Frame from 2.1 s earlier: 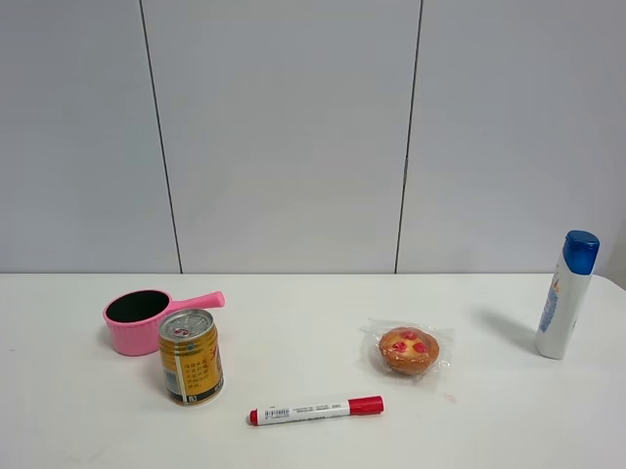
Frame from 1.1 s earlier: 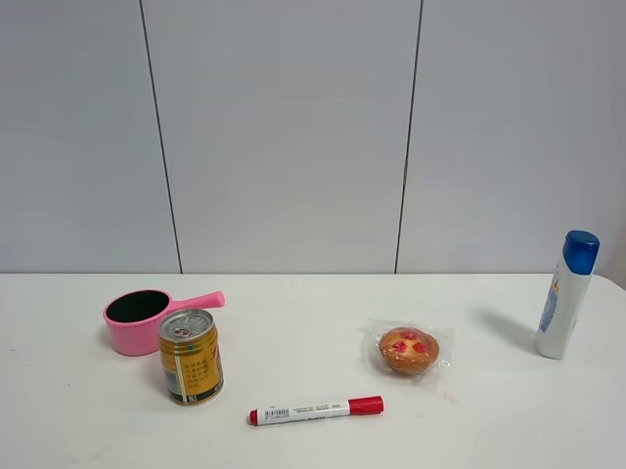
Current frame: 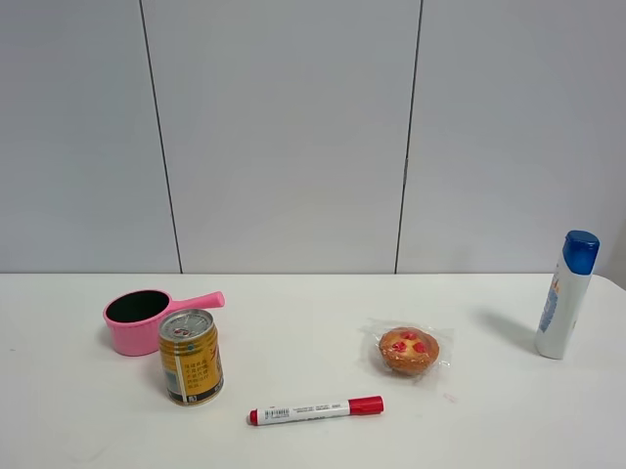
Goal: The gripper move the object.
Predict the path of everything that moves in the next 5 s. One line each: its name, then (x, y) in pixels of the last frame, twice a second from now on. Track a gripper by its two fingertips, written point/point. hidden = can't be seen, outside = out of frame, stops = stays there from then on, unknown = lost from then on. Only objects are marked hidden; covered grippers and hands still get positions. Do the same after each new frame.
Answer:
black robot gripper: outside outside outside (604, 181)/(624, 183) (584, 217)/(624, 218) (564, 245)/(624, 245) (546, 276)/(616, 272) (546, 284)/(614, 278) (542, 284)/(609, 278) (538, 295)/(605, 291) (535, 295)/(602, 294)

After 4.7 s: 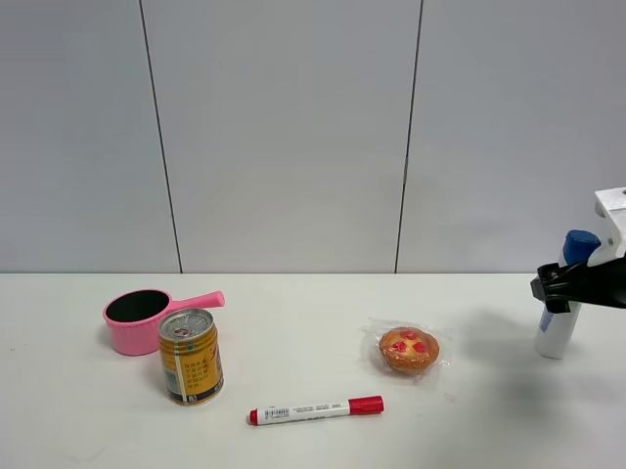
white shampoo bottle with blue cap: (566, 295) (566, 295) (568, 295) (552, 288) (469, 194) (334, 93) (266, 118) (227, 184) (208, 230) (210, 247) (210, 256)
black robot gripper: (537, 297)/(604, 294) (535, 294)/(601, 294) (549, 287)/(586, 287) (539, 280)/(567, 279) (459, 189)/(487, 187) (318, 82)/(350, 78) (250, 108)/(280, 103) (215, 180)/(241, 175) (198, 230)/(222, 225) (199, 247)/(224, 242) (200, 257)/(225, 252)

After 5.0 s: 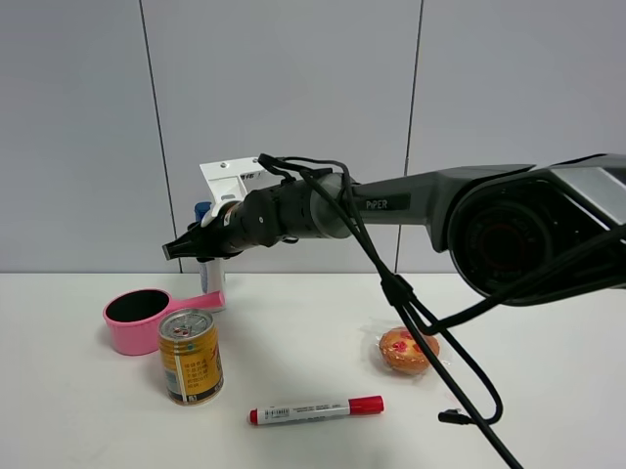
black robot gripper: (201, 258)/(225, 253) (185, 253)/(245, 238) (180, 165)/(258, 145) outside outside (332, 80)/(401, 61) (370, 102)/(444, 85) outside outside outside outside

